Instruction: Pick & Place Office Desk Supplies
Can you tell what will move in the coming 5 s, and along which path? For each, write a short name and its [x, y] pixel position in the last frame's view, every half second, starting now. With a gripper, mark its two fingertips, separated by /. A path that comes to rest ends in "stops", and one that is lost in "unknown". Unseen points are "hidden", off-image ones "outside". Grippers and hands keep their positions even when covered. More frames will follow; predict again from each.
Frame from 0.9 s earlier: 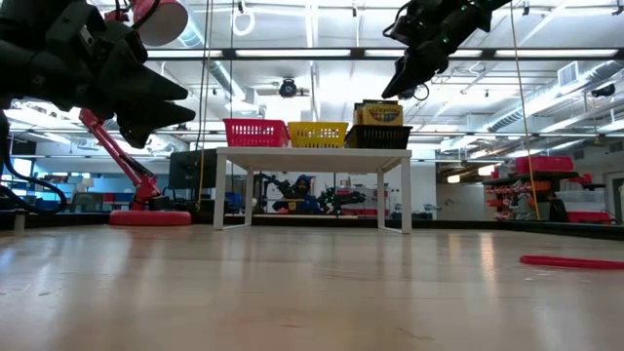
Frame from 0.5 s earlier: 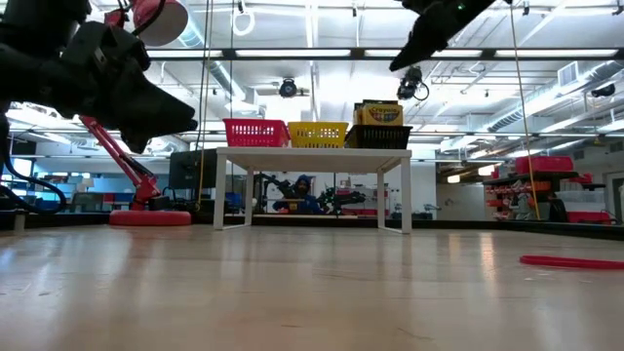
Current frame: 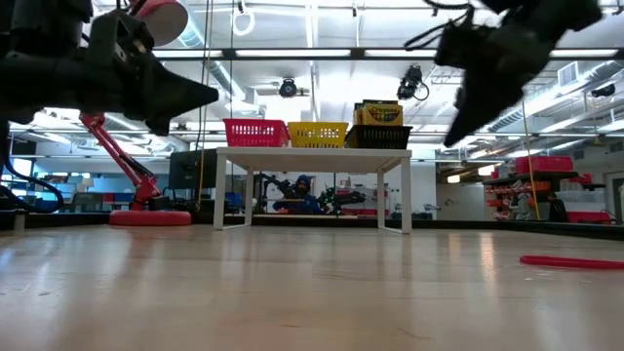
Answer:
red rubber band: [577, 262] [577, 262] [517, 241] [457, 220] [403, 198] [357, 177] [286, 155] [250, 113] [251, 102] [257, 118] hidden
robot's left gripper: [218, 96]/[218, 95] [220, 110]/[219, 109] [223, 111]/[222, 109] [234, 118]/[234, 115] [297, 147]/[297, 136] [301, 157]/[301, 151] [290, 122]/[290, 122] [268, 51]/[268, 51] [263, 66]/[264, 66] [264, 97]/[264, 97] [260, 104]/[265, 103]
robot's right gripper: [440, 142]/[439, 142] [596, 205]/[581, 211] outside/[622, 270] [530, 223]/[530, 222] [355, 162]/[355, 161] [334, 144]/[334, 144] [321, 105]/[325, 105] [336, 93]/[341, 93] [339, 96]/[340, 96] stops

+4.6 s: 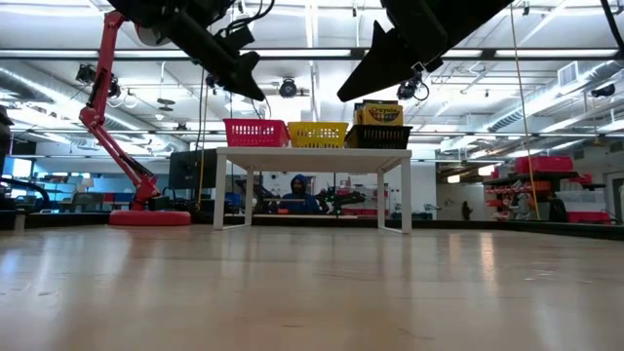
robot's left gripper: [263, 98]/[263, 98] [254, 108]/[260, 106] [259, 75]/[259, 66] [258, 50]/[258, 50] [231, 60]/[231, 59] [206, 64]/[205, 64] [194, 62]/[194, 62] [173, 63]/[173, 63] [178, 108]/[178, 107] stops
robot's right gripper: [341, 98]/[341, 98] [341, 98]/[341, 98] [344, 118]/[344, 118] [388, 95]/[388, 95] [450, 101]/[450, 101] [476, 102]/[476, 102] [480, 97]/[480, 97] [478, 98]/[478, 98] [477, 102]/[477, 102] [474, 111]/[474, 111] [474, 116]/[474, 118]

